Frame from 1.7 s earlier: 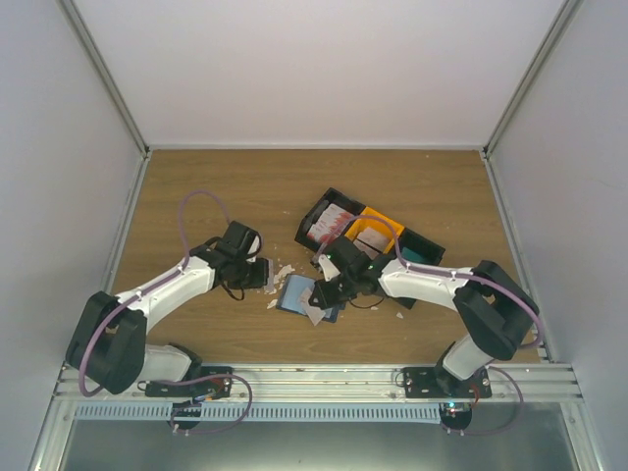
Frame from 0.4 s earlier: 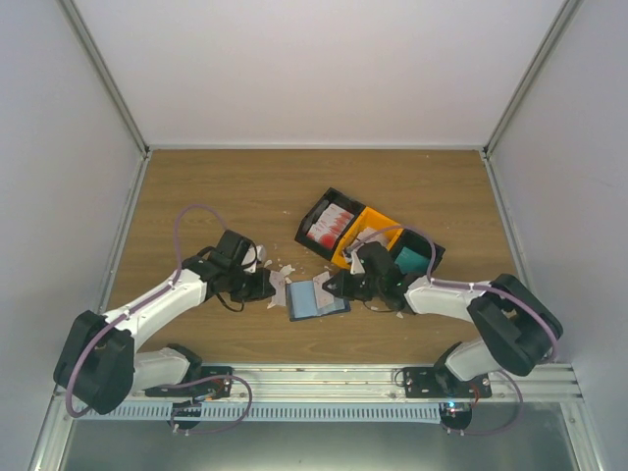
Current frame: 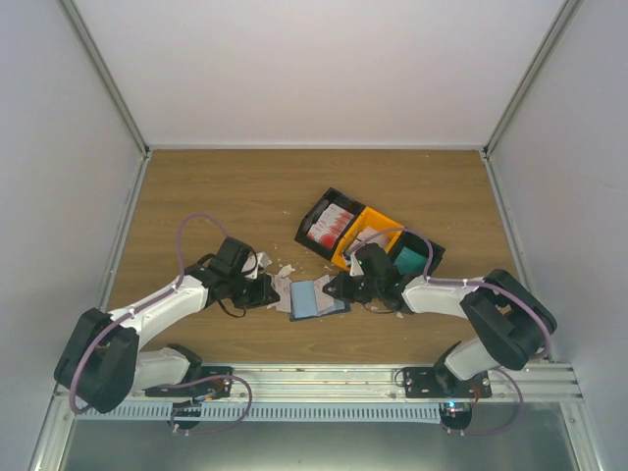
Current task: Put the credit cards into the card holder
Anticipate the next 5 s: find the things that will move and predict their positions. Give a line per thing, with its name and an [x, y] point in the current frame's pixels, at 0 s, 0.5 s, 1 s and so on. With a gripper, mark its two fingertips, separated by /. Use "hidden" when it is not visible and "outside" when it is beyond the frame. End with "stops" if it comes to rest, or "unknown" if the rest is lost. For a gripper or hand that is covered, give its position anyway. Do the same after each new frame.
blue card holder: [320, 299] [320, 299] [319, 299] [316, 299] [315, 299] [314, 299] [314, 299] [314, 299] [310, 297] [305, 295] [305, 295]
pale patterned card: [324, 292] [321, 295] [318, 296] [316, 297] [315, 297] [314, 297] [313, 296] [312, 296] [306, 294] [300, 293] [298, 296]
robot's left gripper: [278, 299]/[279, 298] [277, 305]/[278, 305] [277, 306]/[277, 306] [278, 294]/[278, 294] [281, 295]/[282, 295] [281, 306]/[282, 306] [280, 305]/[281, 305] [280, 305]/[281, 305] [278, 303]/[279, 302] [269, 296]/[270, 296] [263, 302]/[264, 302]
robot's right gripper: [324, 289]/[325, 289] [322, 292]/[323, 292] [320, 292]/[320, 292] [316, 293]/[317, 294] [315, 294]/[317, 295] [311, 293]/[316, 295] [306, 294]/[314, 295] [314, 294]/[320, 295] [309, 290]/[310, 290] [306, 291]/[306, 290] [305, 293]/[305, 293]

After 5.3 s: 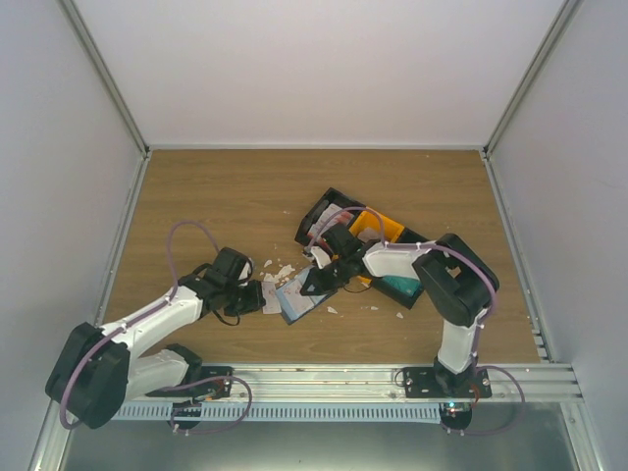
pale patterned card: [297, 297] [296, 297] [297, 296] [297, 297] [298, 296] [297, 295] [298, 296] [298, 296] [295, 297] [285, 300] [283, 301]
pale patterned card: [271, 297] [270, 296] [265, 289] [269, 291] [271, 295] [269, 290] [279, 290] [290, 288] [290, 288] [284, 284] [280, 293]
robot's left gripper: [264, 303]/[264, 303] [264, 302]/[265, 302] [260, 293]/[261, 293] [266, 296]/[267, 296] [264, 301]/[265, 300] [266, 294]/[267, 294] [276, 295]/[277, 295] [286, 290]/[287, 290] [287, 291]/[288, 291] [282, 288]/[283, 287] [277, 298]/[277, 297]
robot's right gripper: [302, 294]/[303, 294] [300, 294]/[302, 294] [303, 295]/[315, 290] [295, 299]/[308, 292] [290, 300]/[304, 292] [303, 289]/[317, 282] [341, 287]/[350, 285] [353, 275]/[365, 274] [334, 283]/[339, 282] [324, 302]/[327, 301] [312, 295]/[328, 291]

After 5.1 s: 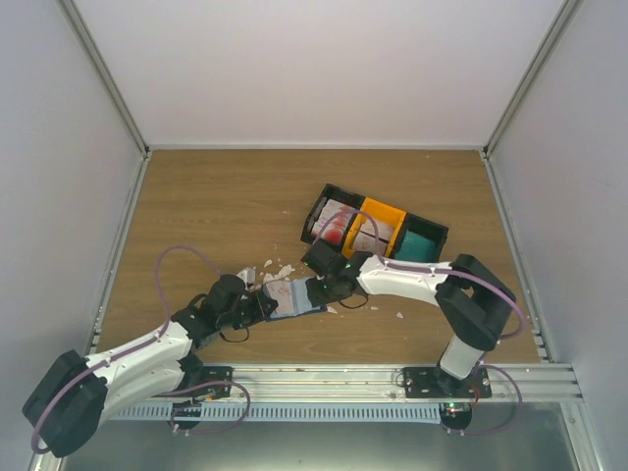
pale patterned card: [280, 297] [283, 298] [286, 299] [289, 299] [293, 297] [295, 297] [297, 297] [304, 296] stops
robot's left gripper: [276, 303]/[276, 303] [281, 302]/[282, 301] [282, 304]/[282, 303] [285, 307]/[286, 307] [287, 300]/[287, 300] [291, 304]/[291, 304] [293, 303]/[293, 302] [300, 300]/[300, 300] [301, 303]/[304, 301] [290, 303]/[303, 296] [266, 294]/[275, 290]
robot's right gripper: [310, 297]/[326, 293] [317, 296]/[327, 293] [318, 296]/[326, 294] [317, 297]/[326, 294] [317, 297]/[325, 295] [317, 297]/[325, 295] [317, 297]/[325, 295] [314, 297]/[325, 295] [314, 297]/[325, 295] [320, 294]/[333, 292] [295, 285]/[303, 283]

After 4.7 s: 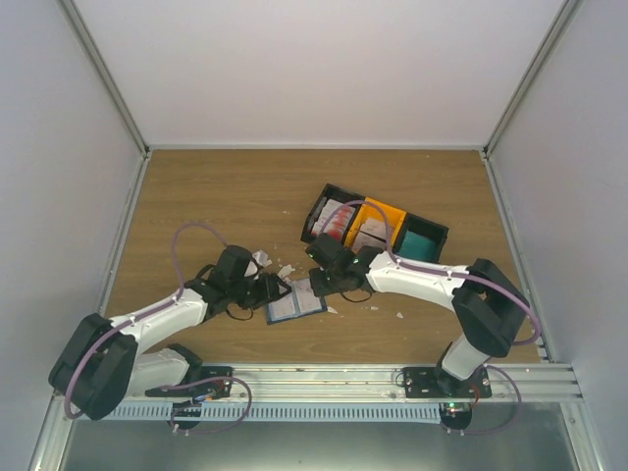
pale patterned card: [282, 304] [282, 304] [282, 304] [282, 304] [282, 304] [282, 304] [282, 304] [282, 304] [287, 301] [306, 295] [311, 293]
robot's left gripper: [277, 295]/[290, 289] [264, 297]/[274, 293] [269, 302]/[274, 299] [266, 297]/[272, 294] [270, 298]/[275, 296] [266, 298]/[272, 295] [268, 299]/[271, 297] [270, 299]/[274, 297] [279, 296]/[284, 293] [293, 292]/[301, 287] [295, 272]/[311, 265]
robot's right gripper: [313, 284]/[325, 282] [292, 297]/[299, 294] [293, 302]/[298, 299] [293, 301]/[296, 300] [294, 300]/[296, 300] [295, 300]/[295, 300] [295, 300]/[295, 300] [295, 300]/[295, 300] [297, 299]/[300, 298] [325, 258]/[335, 256] [333, 222]/[348, 217]

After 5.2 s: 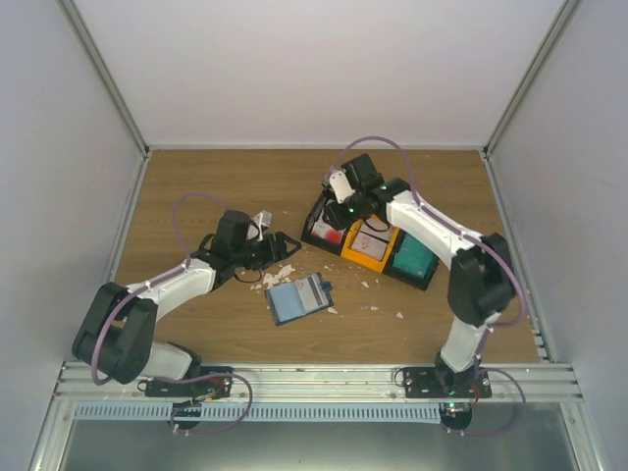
red and white card: [333, 222] [333, 222] [333, 222] [333, 222] [333, 222] [333, 222] [333, 222] [333, 222] [333, 222] [334, 217] [338, 206]
robot's left gripper: [286, 253]/[301, 246] [293, 249]/[305, 239] [301, 246]/[310, 238] [305, 242]/[311, 237] [307, 243]/[313, 238] [307, 242]/[313, 237] [306, 242]/[312, 236] [306, 240]/[310, 237] [306, 240]/[310, 237] [304, 243]/[310, 238] [300, 245]/[311, 237]
robot's right gripper: [325, 219]/[338, 211] [325, 232]/[334, 223] [324, 232]/[333, 222] [325, 232]/[331, 226] [318, 235]/[323, 229] [314, 245]/[319, 238] [315, 234]/[323, 225] [317, 241]/[325, 232] [321, 237]/[324, 234] [327, 223]/[327, 222] [340, 204]/[341, 203]

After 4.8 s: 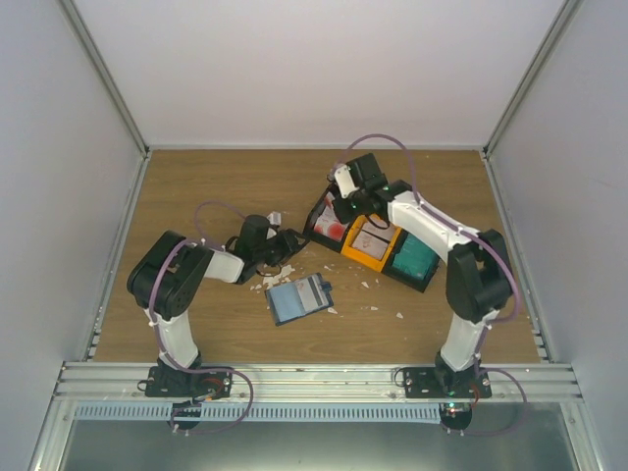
red and white card: [336, 207] [342, 203] [329, 214] [324, 217] [322, 227] [322, 235] [323, 235] [323, 235] [323, 235] [323, 221] [319, 207]
robot's left gripper: [300, 246]/[309, 239] [304, 234]/[316, 228] [309, 219]/[317, 220] [325, 224]/[325, 225] [322, 236]/[322, 236] [322, 243]/[322, 244] [323, 243]/[323, 244] [323, 243]/[323, 244] [323, 244]/[323, 245] [324, 230]/[324, 231] [317, 209]/[317, 209]
robot's right gripper: [337, 206]/[337, 206] [346, 201]/[346, 201] [333, 212]/[333, 211] [328, 214]/[328, 213] [330, 202]/[332, 193] [332, 214]/[334, 203] [333, 209]/[335, 195] [327, 212]/[329, 203] [328, 214]/[328, 208] [328, 217]/[327, 217] [323, 195]/[323, 195]

